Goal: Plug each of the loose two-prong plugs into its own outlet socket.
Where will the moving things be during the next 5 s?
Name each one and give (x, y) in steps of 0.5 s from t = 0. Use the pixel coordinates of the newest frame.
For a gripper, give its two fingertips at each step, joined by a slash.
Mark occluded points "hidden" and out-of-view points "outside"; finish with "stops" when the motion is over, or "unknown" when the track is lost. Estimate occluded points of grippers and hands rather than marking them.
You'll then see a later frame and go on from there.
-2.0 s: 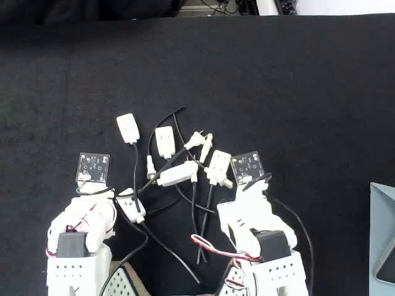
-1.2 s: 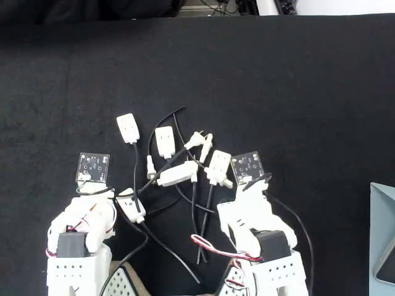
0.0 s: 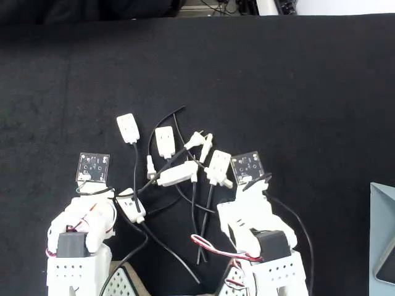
white two-prong plug with black cord: (221, 179) (221, 179) (221, 179) (221, 179) (221, 179) (221, 179) (221, 179) (221, 179) (217, 185) (215, 189) (214, 191)
left gripper: (101, 208)/(94, 208) (91, 207)/(84, 208) (81, 207)/(74, 208) (74, 206)/(66, 208) (70, 207)/(63, 209) stops
right gripper: (225, 202)/(232, 200) (228, 198)/(236, 196) (232, 194)/(239, 191) (238, 187)/(245, 184) (238, 177)/(245, 173) (211, 167)/(219, 160) (202, 174)/(214, 165) (205, 181)/(219, 170) (207, 186)/(220, 177) (207, 189)/(219, 182) (208, 192)/(218, 186)

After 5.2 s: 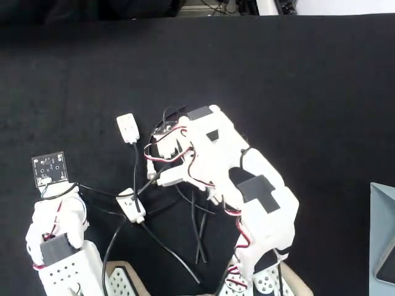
white two-prong plug with black cord: (214, 192) hidden hidden hidden (228, 149) (233, 142) (232, 146) stops
white outlet socket with black cord: (128, 128) (128, 128) (128, 128) (128, 128) (128, 128) (128, 128) (128, 128) (128, 130) (128, 131) (124, 127) (121, 134)
left gripper: (70, 207)/(63, 209) (69, 207)/(62, 208) (68, 204)/(61, 206) (76, 189)/(69, 189) (94, 167)/(83, 166) (116, 139)/(100, 138) (136, 124)/(114, 123) (141, 124)/(118, 126) (141, 130)/(119, 131) (135, 128)/(116, 125) (126, 141)/(113, 128)
right gripper: (208, 193)/(218, 187) (208, 173)/(218, 168) (210, 157)/(219, 152) (216, 158)/(226, 154) (222, 154)/(232, 152) (226, 147)/(238, 147) (226, 150)/(237, 150) stops

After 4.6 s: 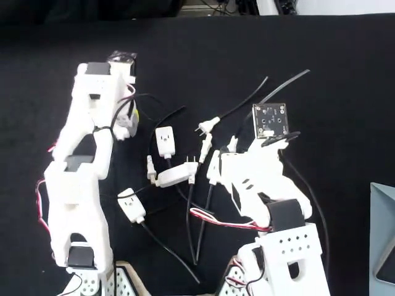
white two-prong plug with black cord: (232, 146) (232, 146) (232, 146) (232, 146) (232, 147) (223, 149) (182, 156) (150, 151) (133, 146) (122, 144) (122, 148)
white outlet socket with black cord: (123, 126) (120, 136) (118, 158) (117, 159) (117, 163) (116, 166) stops
left gripper: (133, 128)/(115, 123) (125, 144)/(113, 129) (122, 166)/(110, 152) (122, 167)/(110, 153) (120, 162)/(106, 147) (114, 151)/(99, 139) (92, 128)/(73, 129) (67, 152)/(48, 159) (59, 162)/(41, 171) (59, 166)/(41, 175) (68, 158)/(50, 166)
right gripper: (226, 150)/(237, 150) (226, 150)/(237, 150) (226, 150)/(237, 150) (226, 150)/(237, 150) (226, 151)/(237, 151) (217, 153)/(228, 153) (177, 161)/(188, 157) (144, 156)/(155, 151) (127, 151)/(138, 146) (117, 149)/(128, 143) (117, 153)/(128, 147)

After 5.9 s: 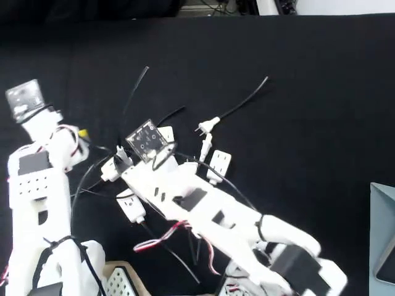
white two-prong plug with black cord: (122, 155) (119, 163) (123, 162) (129, 158) (124, 154) (120, 151) (121, 153) (123, 154) (125, 155) hidden hidden
white outlet socket with black cord: (116, 166) (116, 166) (116, 166) (116, 166) (115, 166) (115, 166) (117, 167) (119, 168) (122, 169) (125, 170) (125, 170)
left gripper: (85, 143)/(67, 150) (115, 138)/(96, 143) (99, 135)/(80, 142) (72, 133)/(52, 142) (72, 140)/(52, 150) (72, 148)/(52, 157) stops
right gripper: (117, 160)/(128, 154) (114, 167)/(125, 161) (118, 165)/(128, 159) (124, 162)/(134, 155) (120, 158)/(130, 152) (115, 155)/(125, 149) (117, 157)/(127, 151) (119, 158)/(129, 152) (122, 160)/(131, 154) (128, 164)/(138, 157) (128, 164)/(138, 157)

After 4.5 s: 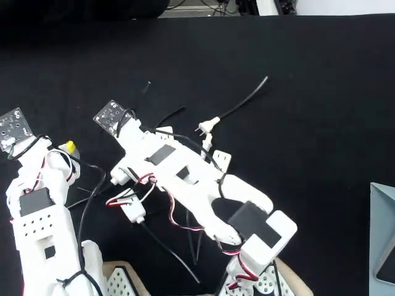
white two-prong plug with black cord: hidden hidden hidden hidden (156, 90) (183, 88) (207, 70) (226, 57) (223, 60) (223, 64) (223, 64)
white outlet socket with black cord: (125, 170) (125, 170) (130, 162) (137, 152) (142, 100) (169, 98) (195, 78) (215, 64) (212, 71) stops
left gripper: (72, 149)/(53, 158) (72, 149)/(53, 158) (73, 150)/(54, 159) (74, 152)/(56, 160) (75, 153)/(56, 162) (75, 153)/(56, 162) (75, 153)/(56, 162) (75, 153)/(56, 162) (75, 153)/(56, 162) (78, 155)/(59, 163) (87, 158)/(68, 163)
right gripper: (128, 164)/(138, 157) (128, 164)/(138, 157) (133, 156)/(143, 150) (140, 147)/(150, 141) (150, 95)/(160, 90) (177, 92)/(187, 88) (202, 74)/(212, 70) (221, 60)/(233, 57) (220, 64)/(235, 62) (225, 81)/(244, 79) (224, 126)/(242, 122)

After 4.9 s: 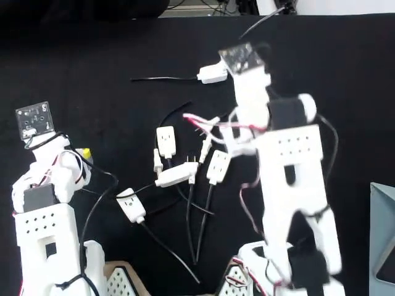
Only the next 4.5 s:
white two-prong plug with black cord: (208, 126) (208, 126) hidden (208, 126) (208, 127) (209, 127) (222, 127) (190, 144) (152, 154) (134, 160)
left gripper: (86, 156)/(67, 162) (91, 165)/(72, 169) (92, 165)/(73, 170) (93, 167)/(74, 172) (93, 167)/(74, 172) (93, 167)/(74, 172) (93, 167)/(74, 172) (92, 158)/(73, 163) (101, 147)/(82, 152) (116, 147)/(97, 150)
right gripper: (227, 120)/(246, 116) (209, 149)/(227, 145) (199, 123)/(218, 125) (199, 123)/(216, 128) (202, 124)/(214, 129) (204, 123)/(215, 129) (216, 124)/(228, 125) (185, 148)/(196, 143) (150, 161)/(159, 153) (133, 166)/(141, 158)

